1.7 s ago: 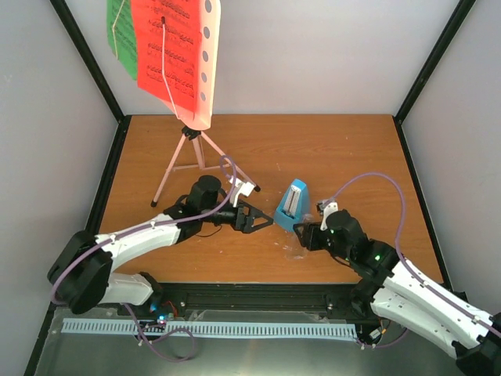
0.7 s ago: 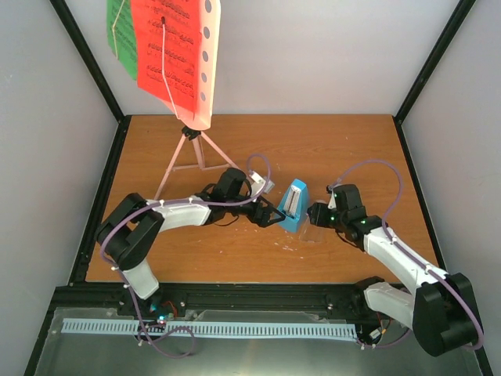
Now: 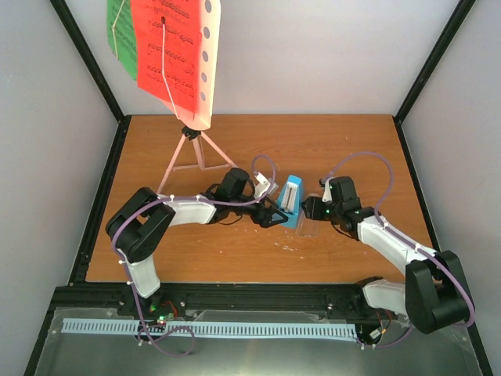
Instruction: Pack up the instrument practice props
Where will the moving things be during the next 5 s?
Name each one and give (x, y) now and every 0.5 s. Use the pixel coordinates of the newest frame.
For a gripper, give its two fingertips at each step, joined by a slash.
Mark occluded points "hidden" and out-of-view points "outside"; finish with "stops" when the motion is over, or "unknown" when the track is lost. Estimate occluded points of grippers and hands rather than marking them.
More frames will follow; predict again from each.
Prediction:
clear plastic metronome cover: (309, 216) (311, 215) (312, 213) (311, 211) (310, 210) (306, 211) (299, 207) (294, 203) stops
robot's left gripper: (278, 207)/(287, 219) (270, 213)/(280, 224) (267, 210)/(280, 218) (272, 212)/(283, 220) (273, 211)/(285, 220) (221, 174)/(235, 178) (166, 157)/(195, 162) (164, 160)/(193, 165) stops
robot's right gripper: (303, 205)/(317, 206) (300, 200)/(313, 201) (306, 204)/(321, 204) (301, 200)/(315, 199) (312, 197)/(327, 198) (299, 204)/(315, 201) (291, 196)/(308, 194) (285, 195)/(301, 193) stops

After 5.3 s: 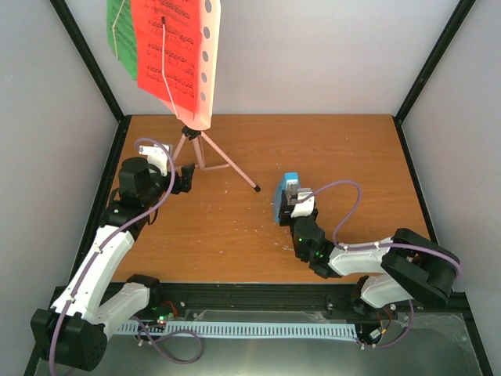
robot's left gripper: (164, 160)/(193, 166) (164, 161)/(194, 166) (164, 161)/(194, 166) (164, 161)/(194, 167) (170, 161)/(197, 168) (252, 174)/(266, 193) (287, 159)/(297, 182) (291, 175)/(295, 190) stops
robot's right gripper: (283, 191)/(300, 190) (283, 191)/(300, 190) (282, 190)/(300, 189) (276, 193)/(305, 189) (288, 187)/(318, 176) (320, 178)/(341, 183) (317, 190)/(335, 190) (317, 196)/(335, 198) (319, 198)/(337, 200) stops

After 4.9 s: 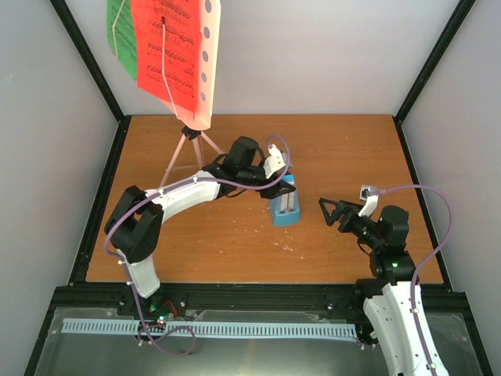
blue metronome: (284, 202) (283, 201) (284, 209) (293, 219) (295, 222) (295, 222) (295, 222) (295, 224) (282, 211) (279, 210) (276, 210)
clear plastic metronome cover: (287, 200) (287, 199) (293, 204) (302, 214) (307, 216) (307, 216) (307, 216) (308, 217) (293, 203) (290, 201) (287, 201)
robot's left gripper: (290, 176)/(295, 190) (288, 175)/(294, 186) (280, 189)/(298, 200) (283, 214)/(300, 227) (284, 204)/(296, 227) (300, 190)/(305, 217) (301, 200)/(304, 222) (298, 201)/(301, 217) (276, 186)/(280, 197) stops
robot's right gripper: (321, 200)/(340, 202) (321, 200)/(340, 202) (320, 203)/(338, 207) (317, 212)/(334, 218) (320, 214)/(337, 225) (320, 215)/(337, 225) (319, 217)/(335, 227) (318, 216)/(334, 225) (308, 219)/(326, 223) (280, 233)/(305, 226) (271, 237)/(296, 226)

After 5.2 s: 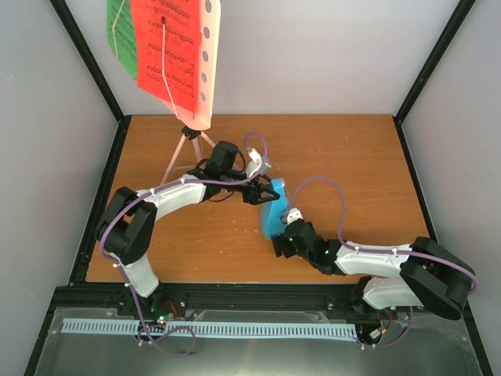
blue metronome: (276, 210) (274, 210) (274, 213) (275, 218) (277, 218) (274, 218) (267, 217) (281, 217) (285, 217) (286, 216) (301, 202)
clear plastic metronome cover: (287, 201) (286, 202) (286, 205) (288, 210) (289, 210) (285, 211) (279, 212) (292, 213) (295, 214) (296, 213) (308, 199)
robot's left gripper: (276, 186)/(279, 197) (275, 185)/(278, 196) (274, 189)/(277, 201) (271, 194)/(279, 217) (257, 209)/(268, 230) (256, 210)/(266, 223) (259, 202)/(270, 212) (279, 201)/(285, 213) (235, 162)/(247, 175) (208, 165)/(225, 178) (198, 168)/(220, 180)
robot's right gripper: (272, 237)/(296, 227) (279, 233)/(292, 228) (272, 225)/(298, 217) (301, 208)/(328, 208) (300, 219)/(324, 225) (288, 227)/(307, 228) (289, 222)/(312, 222) (305, 214)/(328, 212) (281, 206)/(306, 194) (278, 205)/(299, 190) (291, 189)/(309, 183)

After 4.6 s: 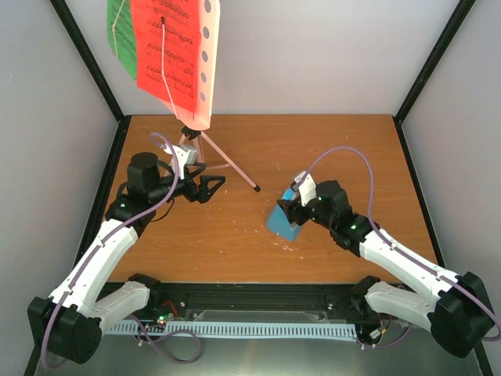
blue metronome: (286, 216) (306, 197) (326, 178) stops
clear plastic metronome cover: (296, 212) (312, 194) (329, 175) stops
pink tripod music stand: (188, 94) (188, 94) (188, 94) (188, 94) (188, 94) (189, 95) (194, 97) (200, 98) (203, 95) (218, 87) (232, 77)
red music sheet: (167, 50) (167, 50) (167, 50) (167, 50) (167, 50) (168, 51) (176, 53) (185, 54) (206, 53) (242, 47) (263, 37)
green music sheet: (124, 36) (124, 36) (124, 36) (124, 36) (124, 36) (125, 37) (130, 38) (134, 40) (128, 47) (148, 50) (175, 47)
robot's left gripper: (205, 166)/(224, 178) (196, 170)/(218, 182) (181, 165)/(206, 174) (163, 154)/(187, 158) (164, 148)/(185, 153) (175, 147)/(188, 152) (186, 154)/(197, 159) (192, 157)/(196, 159) (202, 162)/(205, 163) (228, 164)/(230, 165) (248, 143)/(250, 143)
robot's right gripper: (279, 201)/(297, 188) (302, 181)/(321, 179) (318, 161)/(345, 165) (342, 144)/(373, 149) (324, 167)/(348, 167) (322, 174)/(345, 170) (322, 176)/(344, 173) (322, 179)/(344, 176) (323, 185)/(346, 183) (325, 187)/(348, 186) (326, 190)/(349, 191)

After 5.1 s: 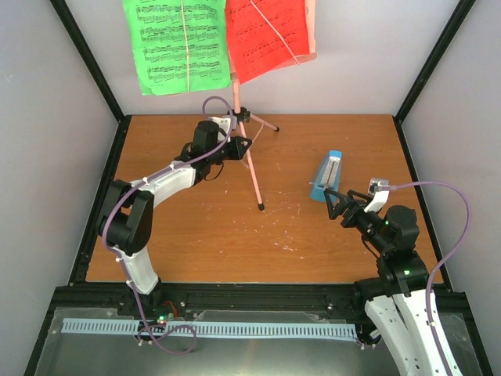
pink tripod music stand: (234, 75) (234, 75) (234, 75) (234, 75) (234, 75) (242, 77) (257, 81) (272, 85) (277, 86) stops
red music sheet: (266, 34) (266, 34) (266, 34) (266, 34) (266, 34) (276, 35) (296, 37) (316, 38) (322, 38) stops
green music sheet: (180, 45) (180, 45) (180, 45) (180, 45) (180, 45) (191, 47) (214, 51) (237, 55) (244, 56) stops
robot's left gripper: (248, 142)/(251, 142) (232, 138)/(252, 140) (210, 151)/(225, 154) (243, 160)/(254, 160) (250, 153)/(255, 153) (258, 155)/(260, 155) (286, 160)/(288, 160) (295, 166)/(301, 167) (262, 156)/(275, 163) (187, 148)/(199, 152) (193, 113)/(201, 126)
robot's right gripper: (326, 190)/(349, 192) (326, 189)/(348, 192) (318, 186)/(336, 189) (321, 196)/(339, 197) (316, 199)/(333, 202) (316, 200)/(332, 202) (318, 202)/(334, 203) (319, 203)/(336, 205) (318, 194)/(334, 196) (293, 159)/(308, 157) (259, 91)/(274, 86)

